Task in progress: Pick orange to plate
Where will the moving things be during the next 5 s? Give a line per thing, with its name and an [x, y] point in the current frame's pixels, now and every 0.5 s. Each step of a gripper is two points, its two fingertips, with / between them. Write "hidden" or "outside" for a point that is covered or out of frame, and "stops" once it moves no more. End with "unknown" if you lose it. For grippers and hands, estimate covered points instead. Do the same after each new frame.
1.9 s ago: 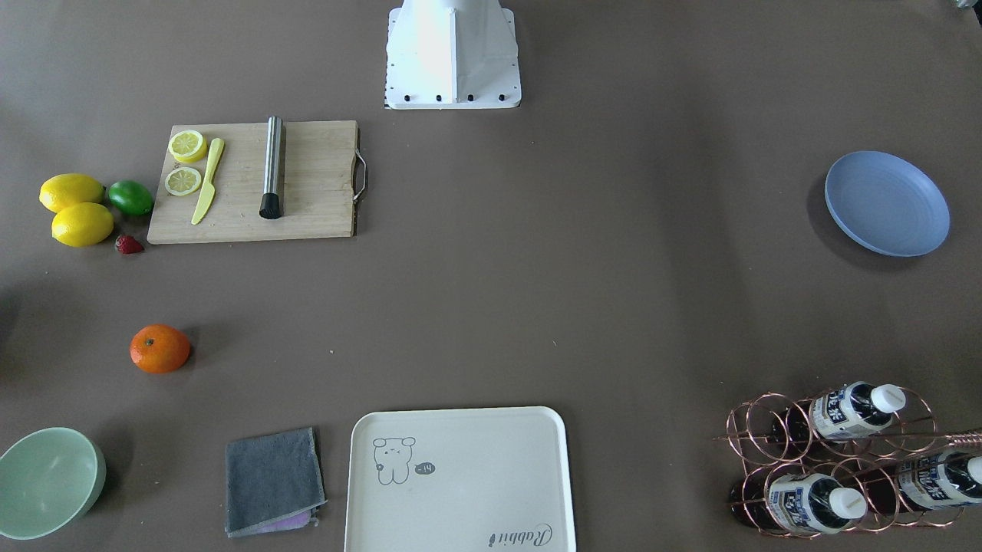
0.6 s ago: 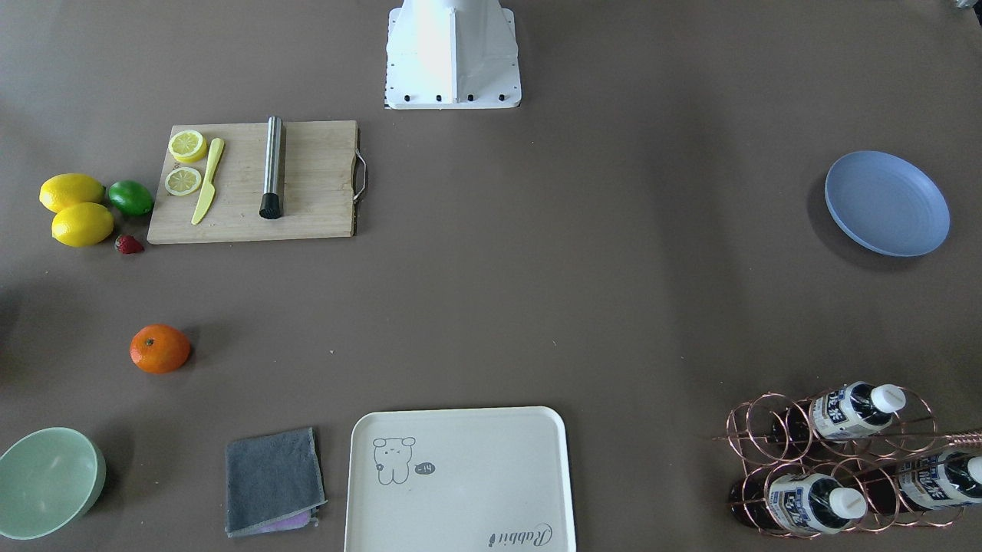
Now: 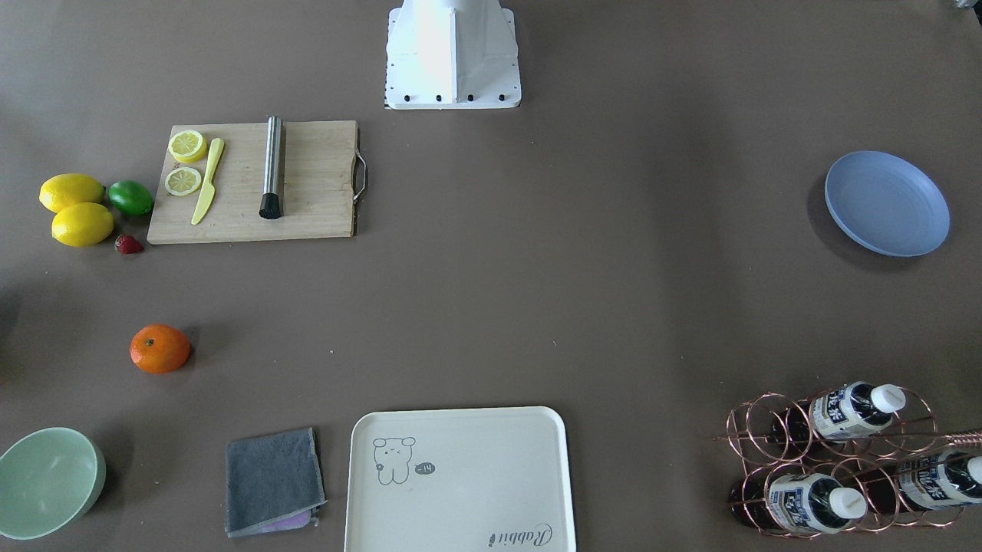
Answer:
blue plate: [887, 202] [887, 202] [887, 202] [887, 202] [887, 202] [887, 202] [887, 202] [877, 202] [857, 210] [812, 238] [659, 258]
robot's left gripper: outside outside outside outside/[980, 195] outside/[953, 190] [973, 203]/[933, 188] [956, 208]/[920, 195] [937, 212]/[920, 206] [915, 220]/[912, 219] [877, 238]/[875, 238] [655, 257]/[653, 257]
robot's right gripper: outside outside outside [88, 241]/[26, 250] [103, 245]/[40, 255] [106, 252]/[43, 262] stops

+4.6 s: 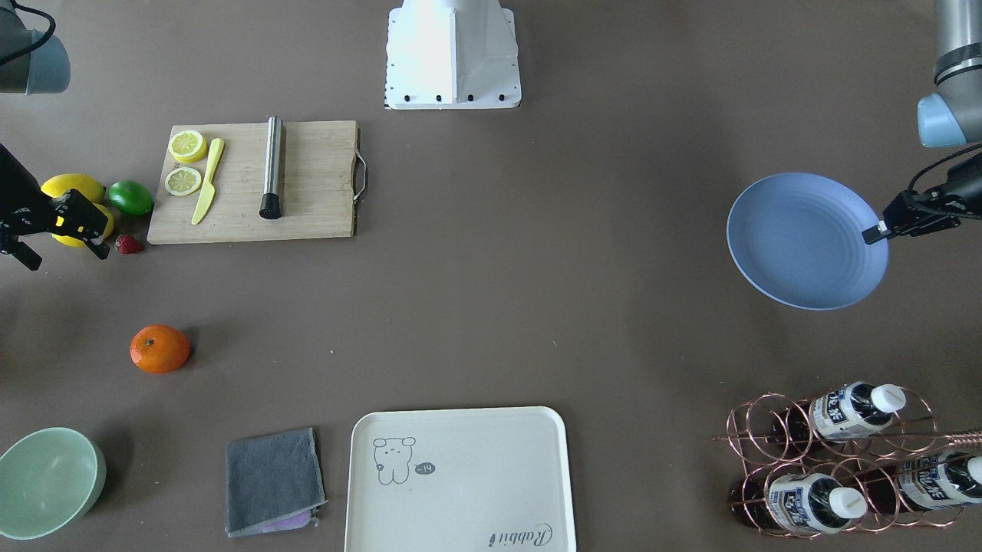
blue plate: [807, 241] [642, 260] [477, 280] [441, 285] stops
robot's left gripper: [864, 240]/[861, 240] [631, 257]/[628, 257] [513, 273]/[510, 273] [508, 274]/[503, 273] [655, 281]/[615, 273] [867, 263]/[823, 248] outside/[960, 225] outside stops
robot's right gripper: [105, 256]/[41, 266] [104, 256]/[41, 266] [105, 256]/[42, 266] [105, 256]/[42, 266] [117, 271]/[51, 279] [140, 315]/[71, 318] [152, 357]/[84, 361] [168, 357]/[104, 361] [185, 347]/[123, 352] [190, 345]/[130, 350] [194, 346]/[141, 351]

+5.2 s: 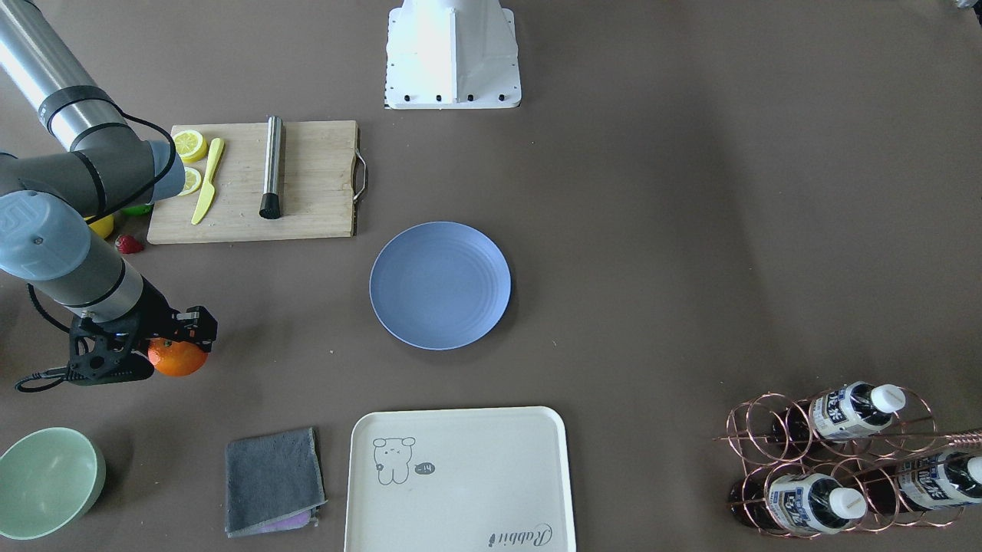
orange: [178, 351] [301, 319] [417, 288] [429, 286] [439, 284] stops
robot's left gripper: outside outside outside/[980, 204] outside/[980, 203] outside/[980, 204] outside/[980, 204] outside outside/[975, 189] outside/[979, 184] outside outside
robot's right gripper: [207, 347]/[158, 352] [330, 327]/[284, 326] [441, 292]/[397, 285] [455, 289]/[412, 283] [463, 285]/[414, 278] [426, 310]/[365, 306] [233, 341]/[161, 348] [4, 323]/outside outside outside outside

